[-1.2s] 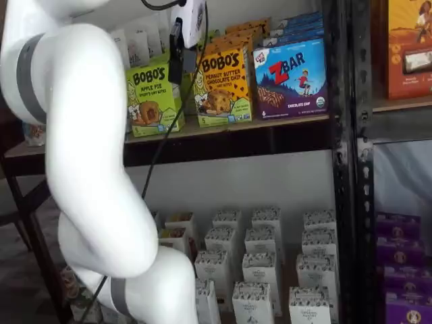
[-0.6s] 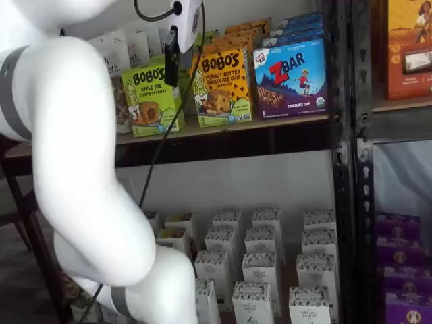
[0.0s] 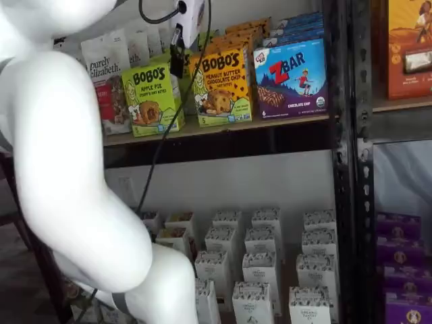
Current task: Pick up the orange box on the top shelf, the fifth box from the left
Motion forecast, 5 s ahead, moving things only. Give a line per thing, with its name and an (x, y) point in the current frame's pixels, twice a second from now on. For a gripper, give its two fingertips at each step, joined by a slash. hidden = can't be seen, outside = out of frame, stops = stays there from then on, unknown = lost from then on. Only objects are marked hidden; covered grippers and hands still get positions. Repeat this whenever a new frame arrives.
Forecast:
gripper: (178, 74)/(192, 51) (188, 64)/(202, 39) (197, 60)/(210, 34) (203, 64)/(215, 39) (210, 70)/(221, 49) (215, 73)/(224, 52) (218, 77)/(227, 58) (220, 80)/(228, 62) (221, 77)/(229, 61) stops

